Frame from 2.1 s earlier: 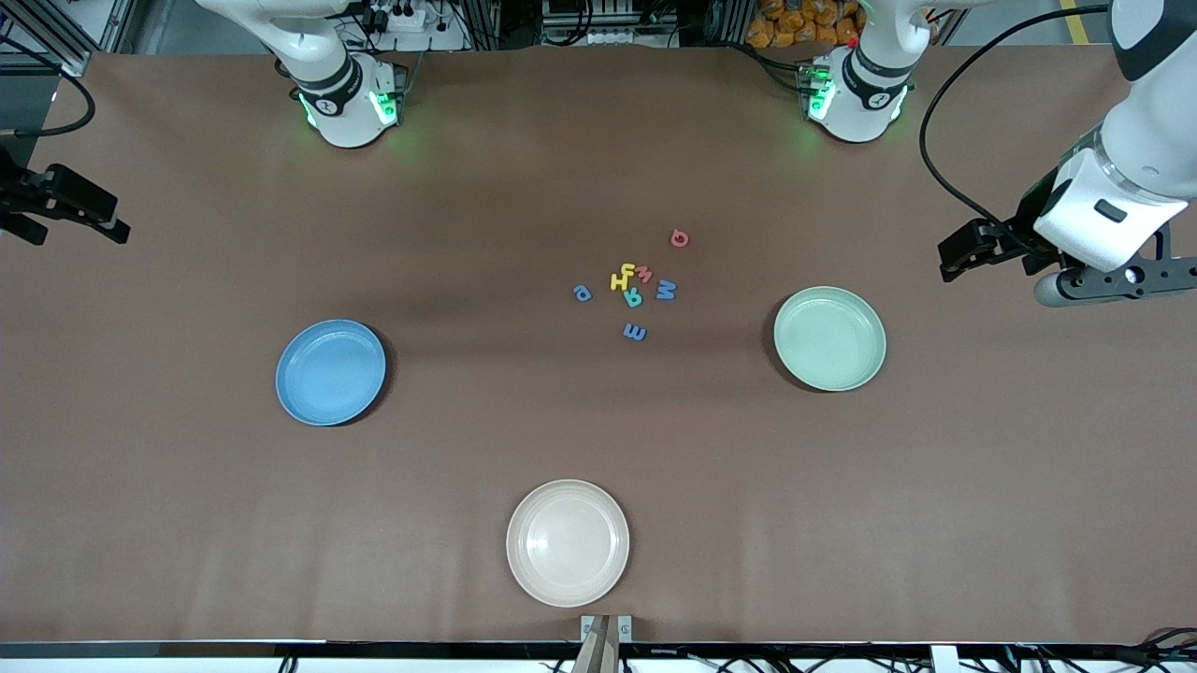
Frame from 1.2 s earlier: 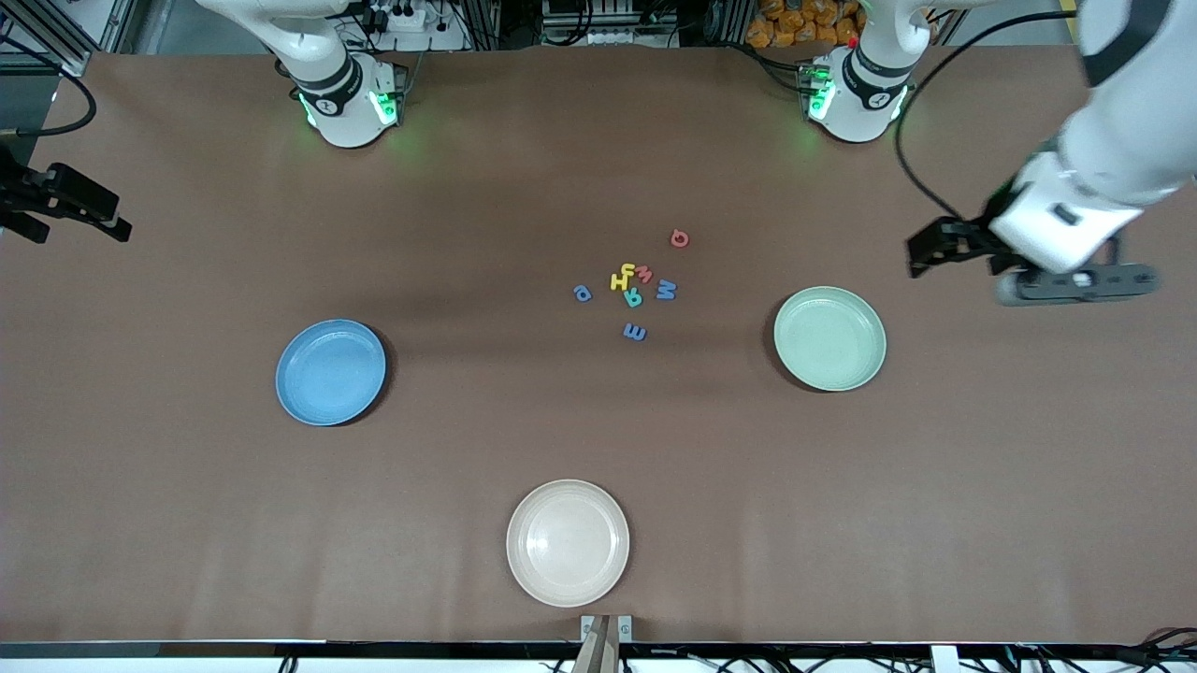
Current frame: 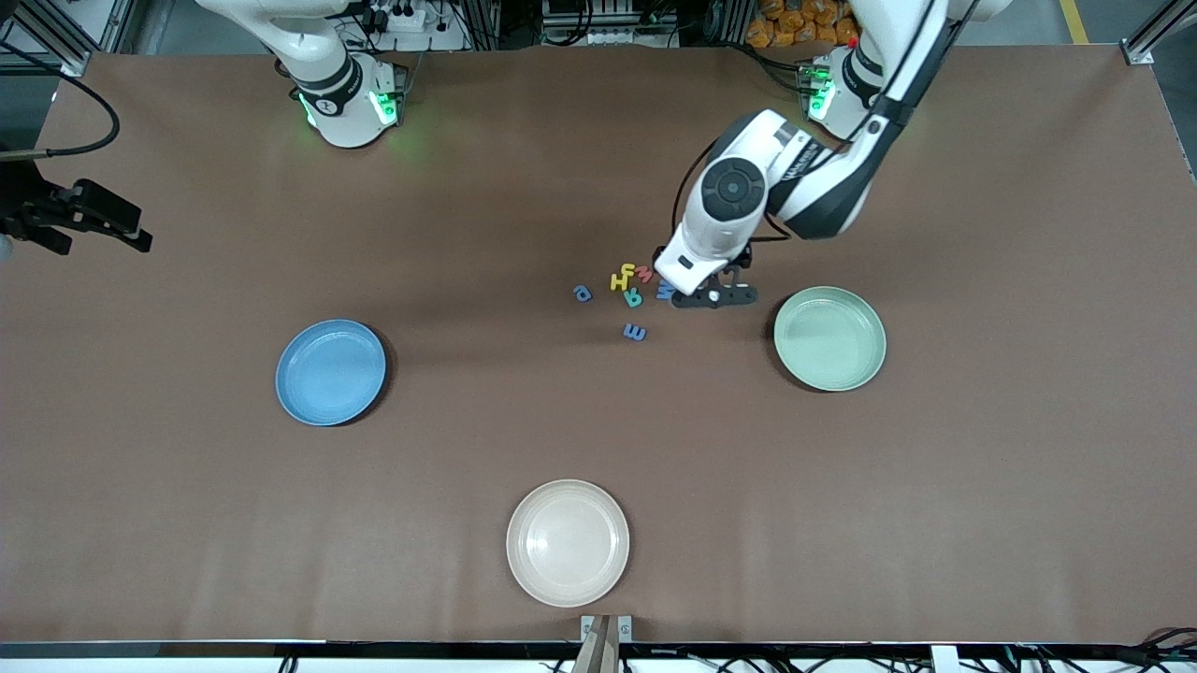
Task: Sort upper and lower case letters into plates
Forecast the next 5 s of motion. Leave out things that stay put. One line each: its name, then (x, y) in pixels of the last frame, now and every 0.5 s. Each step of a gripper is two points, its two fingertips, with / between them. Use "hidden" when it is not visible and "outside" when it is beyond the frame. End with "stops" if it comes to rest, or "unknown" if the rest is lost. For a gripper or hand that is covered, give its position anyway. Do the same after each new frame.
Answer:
robot's left gripper: (670, 273)/(721, 269) (653, 250)/(699, 245) (658, 242)/(702, 237) (654, 237)/(697, 231) (657, 240)/(700, 235) (660, 241)/(692, 238) (663, 241)/(683, 239) (663, 242)/(682, 240) (671, 251)/(688, 249) (738, 286)/(757, 287) (811, 321)/(831, 324)
robot's right gripper: (72, 247)/(147, 245) (75, 249)/(149, 246) (76, 247)/(151, 244) (76, 247)/(151, 244) (76, 247)/(151, 244) (77, 246)/(152, 242) (77, 245)/(152, 242) (81, 246)/(156, 242) (90, 247)/(165, 241) (89, 247)/(164, 242) (116, 262)/(189, 256)

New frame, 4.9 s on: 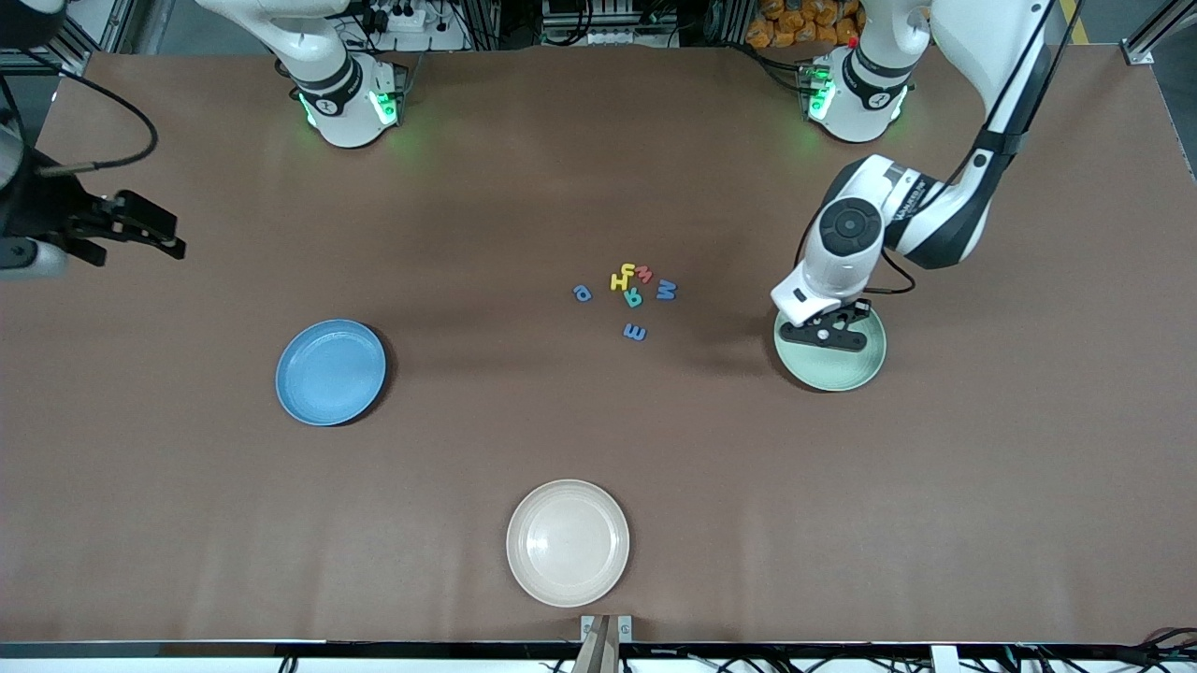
robot's left gripper: (809, 320)/(829, 323) (789, 315)/(834, 322) (762, 311)/(812, 310) (747, 309)/(796, 303) (746, 309)/(795, 303) (746, 310)/(795, 304) (747, 312)/(796, 305) (747, 312)/(796, 305) (745, 313)/(794, 306) (697, 299)/(746, 290) (656, 305)/(697, 284)
robot's right gripper: (108, 259)/(181, 252) (211, 295)/(280, 286) (357, 328)/(419, 321) (454, 332)/(511, 326) (519, 318)/(565, 299) (548, 308)/(579, 288) (564, 304)/(591, 285) (565, 305)/(588, 289) (571, 304)/(583, 296) (548, 316)/(559, 309) (430, 338)/(445, 333)

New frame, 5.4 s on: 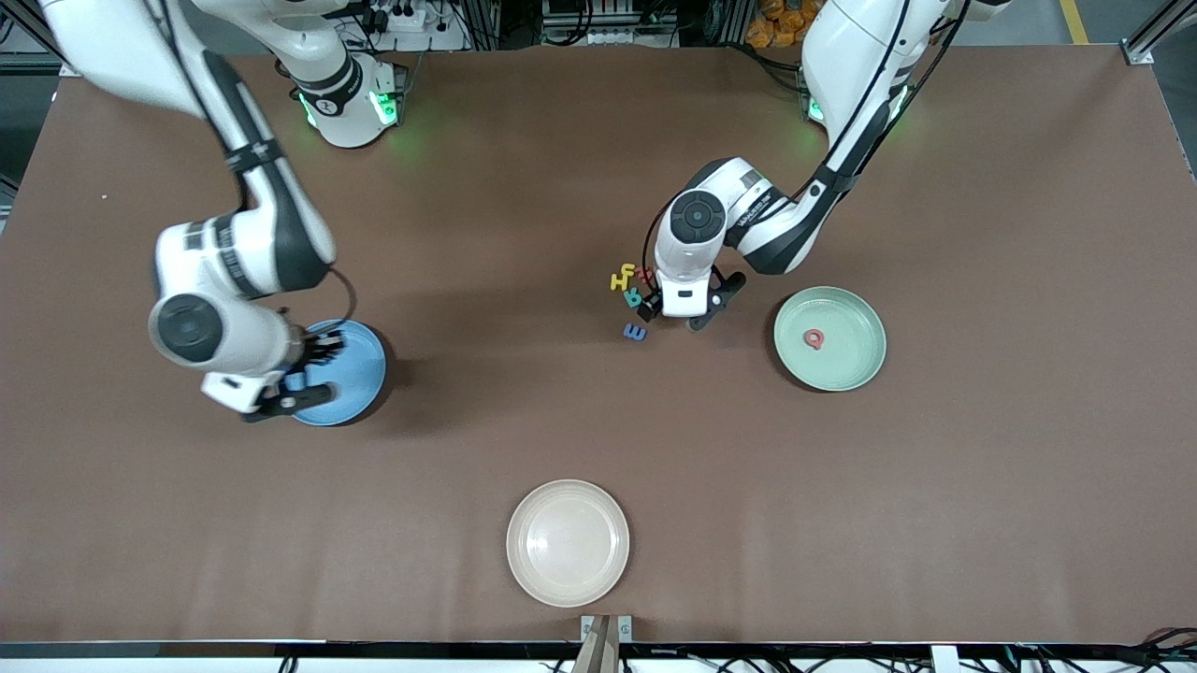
robot's left gripper: (653, 314)/(683, 281) (674, 331)/(692, 290) (666, 322)/(677, 279) (656, 314)/(667, 273) (659, 314)/(670, 273) (660, 314)/(673, 274) (660, 313)/(674, 275) (662, 313)/(673, 281) (663, 310)/(669, 292) (666, 310)/(672, 292) (685, 321)/(693, 303)
robot's right gripper: (313, 358)/(329, 353) (297, 361)/(311, 358) (295, 373)/(326, 366) (224, 385)/(284, 374) (142, 349)/(216, 339) (82, 287)/(161, 279) (70, 257)/(149, 257) (48, 244)/(129, 245) (52, 240)/(132, 241) (87, 249)/(164, 247) (91, 256)/(167, 251)

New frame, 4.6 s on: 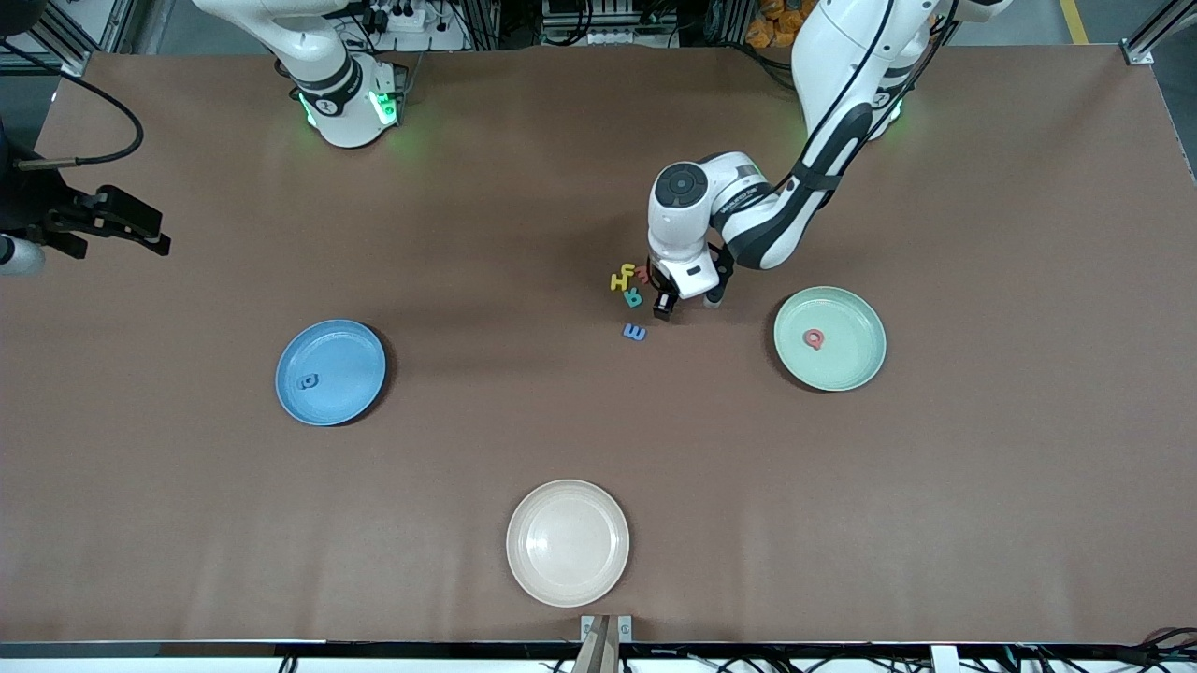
robot's left gripper: (667, 311)/(674, 293) (688, 323)/(696, 305) (702, 329)/(709, 313) (718, 329)/(729, 314) (746, 325)/(760, 311) (785, 329)/(802, 320) (811, 335)/(834, 328) (789, 335)/(839, 320) (780, 335)/(829, 319) stops
robot's right gripper: (88, 251)/(165, 248) (91, 256)/(167, 251) (99, 258)/(175, 252) (123, 269)/(198, 261) (130, 271)/(205, 263) (224, 288)/(296, 279) (378, 328)/(443, 313) (537, 325)/(588, 299) (599, 331)/(635, 301) (619, 344)/(641, 317) (627, 341)/(647, 315)

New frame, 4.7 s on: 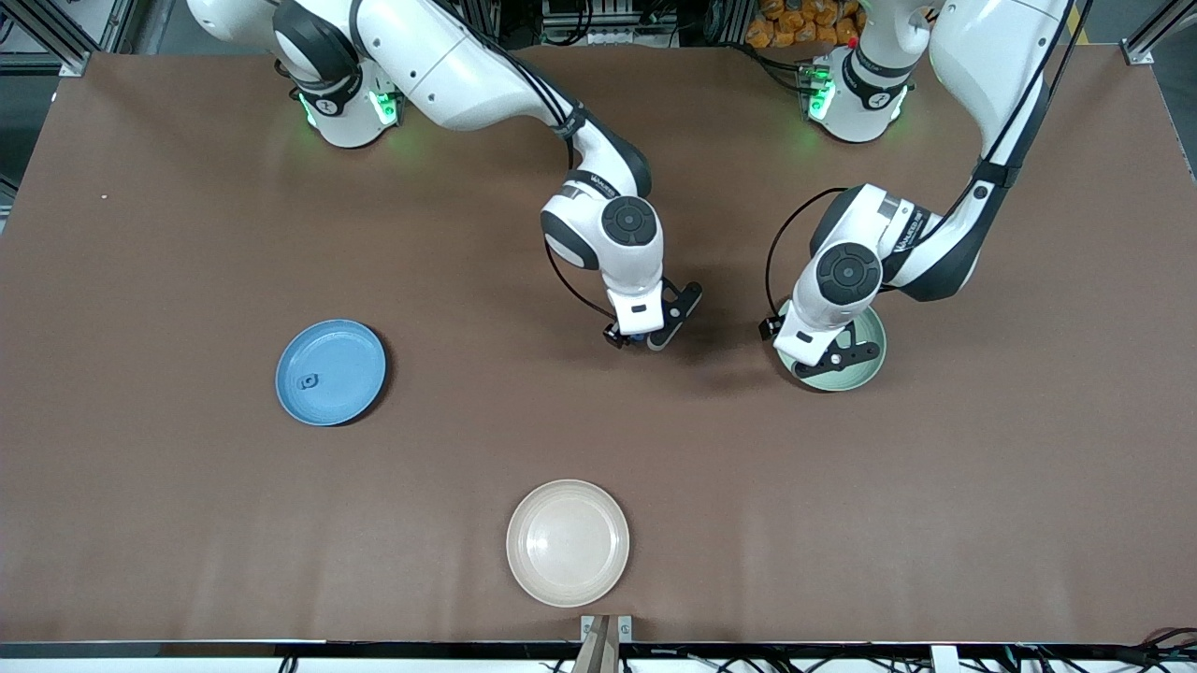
robot's left gripper: (777, 334)/(827, 320) (763, 332)/(811, 317) (759, 331)/(807, 315) (759, 331)/(807, 316) (722, 324)/(769, 306) (667, 305)/(711, 285) (637, 290)/(676, 267) (640, 290)/(677, 267) (627, 302)/(665, 278) (617, 311)/(660, 294) (602, 318)/(643, 300)
robot's right gripper: (623, 342)/(644, 315) (627, 343)/(645, 319) (630, 346)/(644, 326) (632, 340)/(640, 329) (579, 342)/(590, 332) (400, 336)/(415, 329) (314, 337)/(329, 334) (304, 357)/(328, 353) (253, 364)/(310, 356) (168, 321)/(235, 315) (112, 289)/(185, 285)

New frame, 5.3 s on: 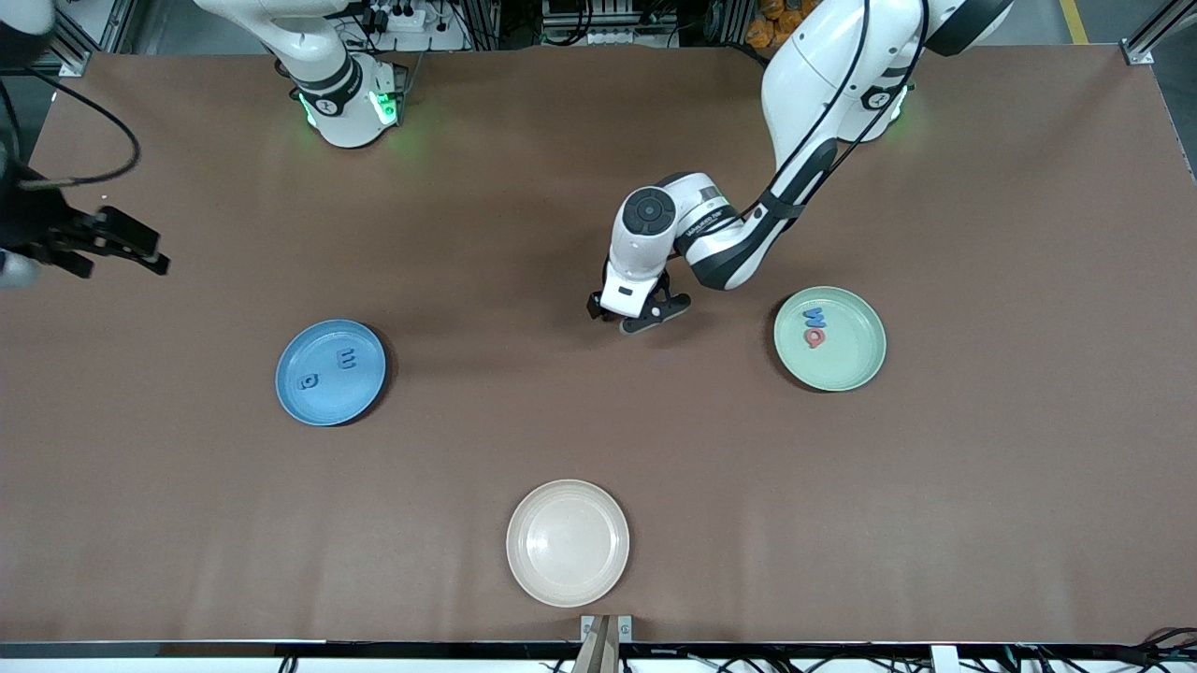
robot's left gripper: (604, 316)/(644, 298) (613, 312)/(638, 301) (619, 310)/(634, 303) (641, 316)/(657, 308) (691, 325)/(709, 319) (785, 339)/(805, 337) (819, 345)/(838, 344) (802, 345)/(849, 343) (718, 329)/(766, 317) (631, 301)/(677, 291) (591, 289)/(638, 293)
robot's right gripper: (93, 271)/(164, 268) (50, 240)/(122, 239) (45, 237)/(119, 236) (46, 238)/(120, 236) (50, 239)/(124, 237) (52, 239)/(126, 236) (88, 240)/(161, 238) (95, 243)/(167, 241) (141, 247)/(212, 246) (139, 251)/(209, 250) (132, 252)/(202, 251)

